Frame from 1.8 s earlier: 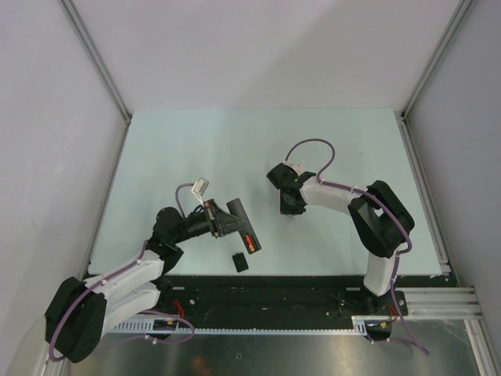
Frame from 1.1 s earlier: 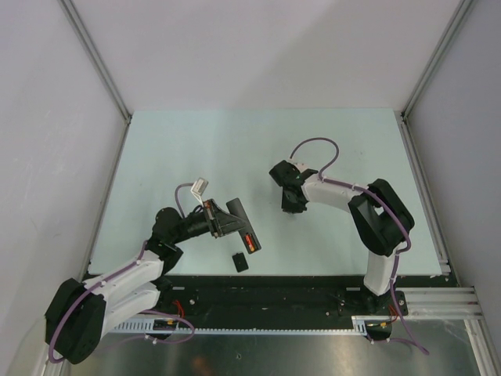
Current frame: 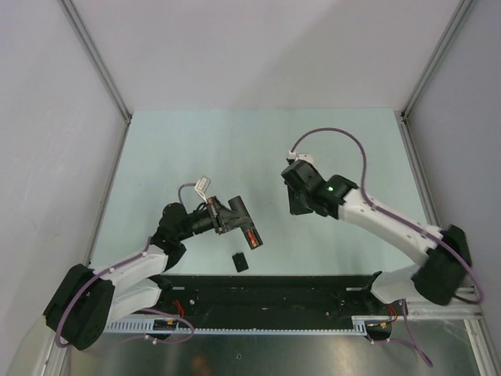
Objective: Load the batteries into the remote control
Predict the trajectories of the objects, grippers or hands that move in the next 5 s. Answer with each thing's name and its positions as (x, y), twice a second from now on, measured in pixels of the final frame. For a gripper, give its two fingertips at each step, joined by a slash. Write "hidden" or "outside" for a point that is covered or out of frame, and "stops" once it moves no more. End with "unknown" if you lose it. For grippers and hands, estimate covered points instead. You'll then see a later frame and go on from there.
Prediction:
black remote control: (246, 222) (252, 211) (257, 215) (257, 216) (258, 217) (258, 217) (258, 217) (259, 216) (264, 212) (268, 210) (269, 210)
blue-purple battery: hidden (283, 220) (272, 231) (269, 231) (268, 232) (268, 233) (268, 232) (269, 231) (275, 227) (279, 225) (280, 225)
robot's left gripper: (250, 218)/(251, 218) (257, 206)/(258, 206) (261, 211)/(262, 211) (264, 213)/(264, 213) (264, 213)/(265, 213) (265, 214)/(266, 214) (265, 214)/(266, 214) (266, 214)/(267, 214) (271, 209)/(271, 208) (273, 207)/(274, 205) (274, 207)/(274, 206)
robot's right gripper: (293, 207)/(295, 207) (287, 227)/(289, 227) (278, 240)/(279, 239) (274, 243)/(276, 242) (274, 242)/(276, 241) (273, 239)/(275, 238) (273, 238)/(275, 237) (274, 237)/(275, 236) (279, 231)/(280, 231) (282, 228)/(284, 228) (281, 228)/(287, 225)

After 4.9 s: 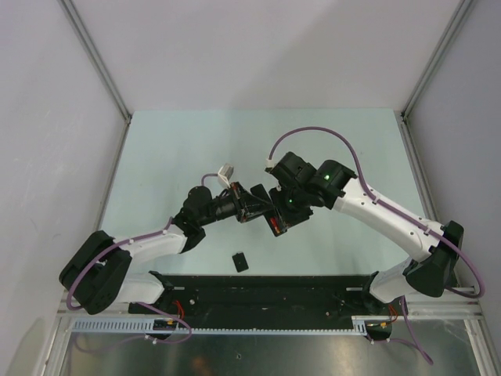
robot's right gripper: (281, 228)/(286, 225) (279, 224)/(291, 219) (274, 218)/(288, 213) (279, 214)/(291, 209) (284, 229)/(295, 219) (278, 238)/(288, 228) (280, 239)/(288, 229) (280, 238)/(288, 229) (280, 238)/(286, 230) (281, 236)/(285, 231) (281, 236)/(283, 233)

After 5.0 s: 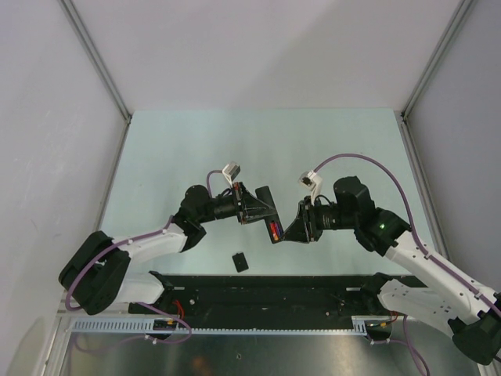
black remote control: (270, 215) (273, 222) (273, 221) (272, 222) (272, 221) (274, 215) (274, 213) (268, 211) (233, 208) (222, 211) (218, 215)
blue-purple battery: (278, 230) (280, 239) (280, 239) (278, 240) (279, 240) (282, 234) (282, 232) (277, 228) (246, 222) (235, 222) (231, 224)
robot's left gripper: (277, 212)/(277, 211) (280, 218)/(280, 217) (280, 218)/(280, 217) (279, 219)/(279, 218) (279, 218)/(279, 217) (281, 212)/(281, 211) (281, 210)/(281, 210) (273, 207)/(273, 206) (238, 202)/(238, 202) (225, 205)/(225, 204) (222, 209)/(223, 208)
robot's right gripper: (281, 236)/(283, 234) (278, 231)/(283, 226) (274, 230)/(279, 227) (275, 233)/(276, 232) (272, 234)/(277, 230) (271, 235)/(274, 233) (270, 234)/(274, 232) (284, 218)/(294, 214) (266, 253)/(282, 248) (242, 260)/(259, 252) (240, 260)/(257, 252)

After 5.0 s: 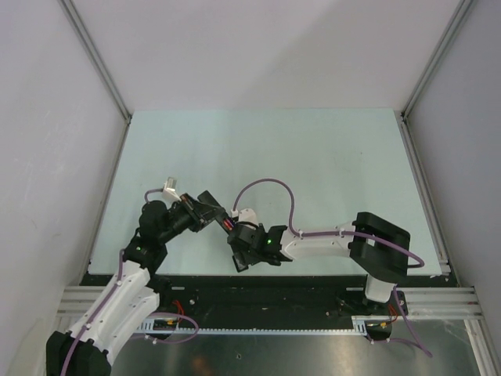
black remote control: (218, 215) (218, 213) (218, 208) (212, 201) (194, 182) (183, 168) (184, 170) (186, 173) (195, 178) (205, 183) (216, 187)
blue-purple battery: (231, 224) (230, 223) (231, 219) (225, 212) (208, 192) (200, 177) (200, 179) (202, 181) (210, 187) (219, 193) (229, 198)
robot's left gripper: (222, 209)/(223, 208) (221, 207)/(222, 206) (223, 203)/(224, 202) (221, 200)/(222, 199) (193, 172)/(193, 171) (185, 161)/(185, 161) (186, 163)/(185, 162) (186, 164)/(186, 164) (189, 168)/(189, 167) (210, 177)/(209, 176) (228, 187)/(228, 186)
robot's right gripper: (240, 260)/(257, 252) (238, 258)/(256, 251) (239, 255)/(259, 246) (243, 242)/(264, 234) (239, 257)/(258, 247) (239, 267)/(256, 257) (233, 265)/(248, 256) (241, 261)/(250, 255) (278, 239)/(287, 236) (283, 230)/(292, 226) (290, 218)/(296, 216)

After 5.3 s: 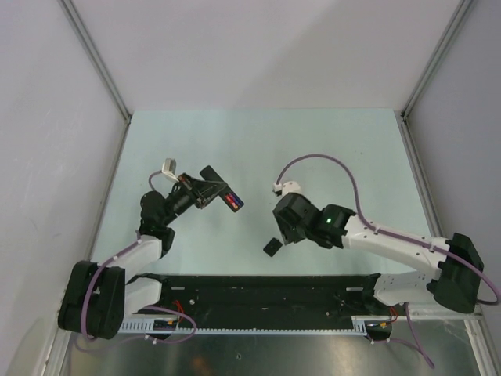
black remote control: (222, 189) (213, 190) (212, 192) (212, 192) (212, 193) (213, 194) (213, 195) (213, 195) (214, 195) (222, 195) (240, 194)
blue-purple battery: (234, 201) (227, 201) (226, 204) (226, 204) (226, 205) (226, 206) (226, 207) (226, 207) (227, 207) (234, 207) (251, 206)
black battery cover: (272, 247) hidden (275, 238) (275, 238) hidden hidden hidden hidden hidden (280, 222) (282, 219)
robot's left gripper: (226, 183)/(226, 182) (217, 184)/(217, 183) (216, 186)/(216, 185) (216, 186)/(216, 186) (216, 187)/(216, 186) (216, 189)/(216, 188) (216, 189)/(216, 189) (216, 189)/(216, 189) (217, 190)/(217, 189) (223, 191)/(223, 190) (245, 189)/(245, 188)
robot's right gripper: (283, 234)/(294, 229) (264, 261)/(268, 258) (270, 254)/(273, 252) (284, 240)/(296, 235) (270, 239)/(287, 231) (269, 241)/(283, 234) (267, 242)/(280, 236) (270, 241)/(280, 236) (275, 243)/(283, 239) (283, 235)/(292, 231) (284, 220)/(294, 216)

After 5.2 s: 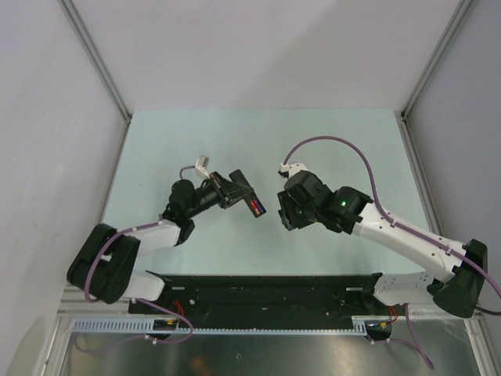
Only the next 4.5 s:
black remote control: (247, 193) (259, 195) (262, 196) stops
blue-purple battery: (258, 206) (269, 208) (271, 210) hidden hidden hidden hidden hidden hidden hidden
black battery cover: (283, 217) (278, 212) (275, 214) stops
robot's left gripper: (252, 189)/(252, 188) (265, 191)/(266, 190) (269, 192)/(270, 191) stops
robot's right gripper: (285, 221)/(295, 217) (278, 216)/(287, 212) (275, 218)/(284, 214) (273, 217)/(283, 212) stops

